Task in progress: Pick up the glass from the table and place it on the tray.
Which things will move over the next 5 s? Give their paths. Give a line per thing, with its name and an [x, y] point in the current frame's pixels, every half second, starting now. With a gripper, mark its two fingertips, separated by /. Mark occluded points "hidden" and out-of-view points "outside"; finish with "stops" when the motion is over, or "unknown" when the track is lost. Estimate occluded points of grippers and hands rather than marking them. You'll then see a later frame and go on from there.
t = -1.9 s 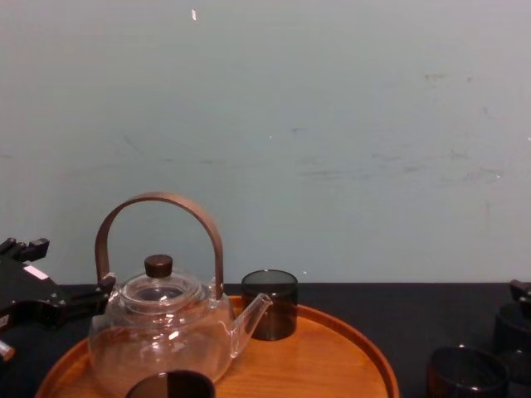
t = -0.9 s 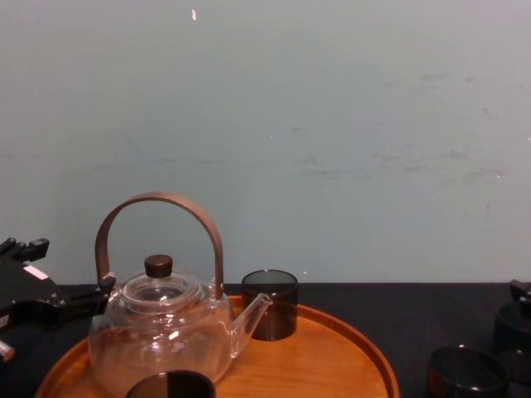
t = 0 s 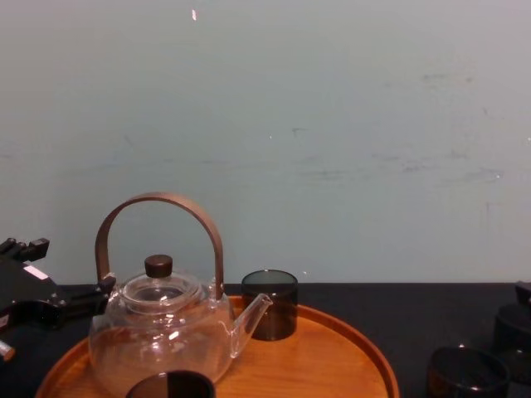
smoky dark glass: [467, 384] [467, 384] [467, 384] [467, 384] [467, 384] [467, 384] [466, 383] [465, 382] [465, 381] [465, 381] [450, 373]
right gripper: [529, 308]/[519, 290] outside [524, 348]/[529, 315] [507, 377]/[529, 338] [491, 395]/[529, 357] [476, 396]/[524, 364] [456, 396]/[506, 360] [439, 393]/[490, 357] [427, 388]/[478, 353] [428, 387]/[477, 353] [414, 376]/[462, 341]

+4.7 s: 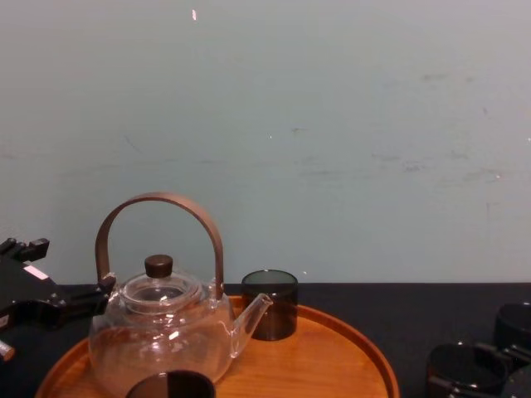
smoky dark glass: [465, 381] [436, 366] [407, 351] [345, 362] [316, 376] [293, 386] [280, 391] [278, 395] stops
right gripper: [429, 386]/[477, 353] [400, 367]/[448, 331] [371, 348]/[420, 308] [309, 367]/[359, 320] [278, 385]/[330, 338] [255, 396]/[308, 353] [242, 396]/[295, 363] [240, 396]/[293, 372] [242, 396]/[296, 373] [246, 396]/[303, 370] [270, 396]/[328, 364]

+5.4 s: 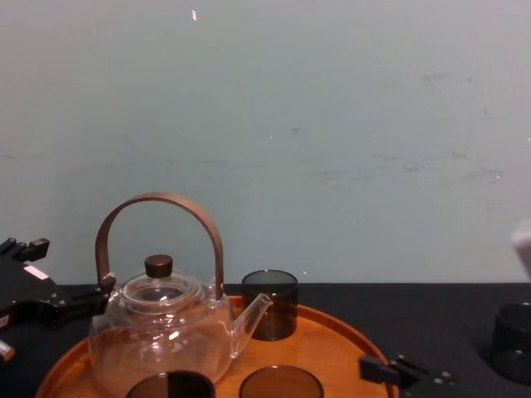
smoky dark glass: [523, 343] [523, 343] [523, 343] [523, 343] [523, 343] [520, 343] [506, 341] stops
right gripper: [307, 396]/[362, 367] [403, 396]/[455, 375] [456, 396]/[504, 386] outside outside outside [506, 345]/[529, 313] [500, 343]/[529, 313] [475, 335]/[525, 316] stops

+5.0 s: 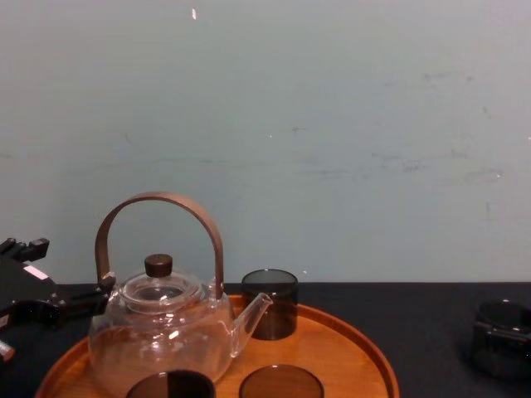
smoky dark glass: [506, 340] [506, 340] [506, 340] [506, 340] [506, 340] [505, 339] [491, 334] [465, 319] [428, 308] [391, 313] [364, 320]
right gripper: [475, 334]/[522, 317] [475, 334]/[522, 317] [475, 334]/[522, 317] [475, 334]/[522, 317] [475, 334]/[522, 317] [475, 333]/[522, 316] [461, 326]/[507, 311] [435, 311]/[482, 297] [397, 302]/[443, 284] [361, 309]/[406, 286] [334, 318]/[378, 293]

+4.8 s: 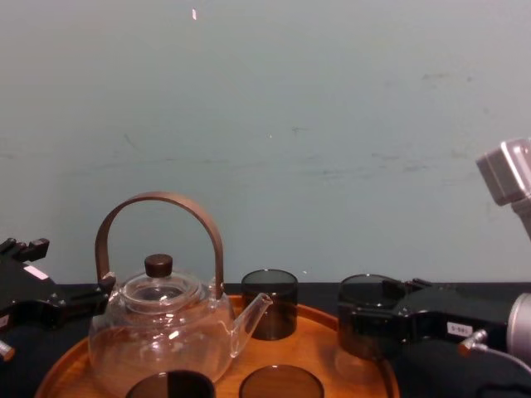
smoky dark glass: [370, 318] [354, 325] [339, 332] [328, 342] stops
right gripper: [340, 315]/[385, 290] [324, 323]/[368, 298] [308, 330]/[352, 305] [297, 339]/[340, 314] [295, 341]/[339, 315] [296, 341]/[341, 314] [305, 347]/[352, 319] [333, 338]/[382, 309] [408, 307]/[455, 281] [491, 276]/[529, 255] [496, 276]/[529, 255]

